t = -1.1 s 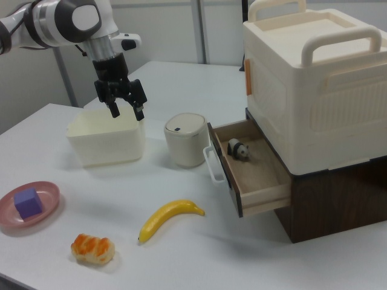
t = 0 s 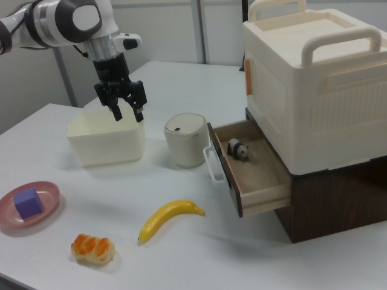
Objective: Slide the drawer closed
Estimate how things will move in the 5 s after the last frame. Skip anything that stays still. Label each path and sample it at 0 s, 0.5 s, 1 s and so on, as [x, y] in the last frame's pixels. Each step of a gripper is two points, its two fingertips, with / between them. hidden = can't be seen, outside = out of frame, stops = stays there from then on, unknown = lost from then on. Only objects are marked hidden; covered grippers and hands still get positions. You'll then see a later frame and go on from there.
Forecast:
wooden drawer with white handle: [256, 166] [256, 166] [256, 166] [256, 166] [257, 166] [267, 164] [277, 162] [287, 160] [297, 158] [301, 157] [301, 157]
toy panda: [238, 150] [238, 150] [238, 150] [238, 150] [238, 150] [248, 148] [255, 147] hidden hidden hidden hidden
gripper: [141, 120]/[120, 119] [130, 123]/[128, 122] [133, 126]/[133, 126] [171, 153]/[171, 153] [202, 173]/[202, 173] [214, 174]/[214, 174] [233, 175]/[233, 175] [256, 170]/[256, 170] [255, 168]/[255, 168] [203, 146]/[203, 146] [148, 131]/[147, 131]

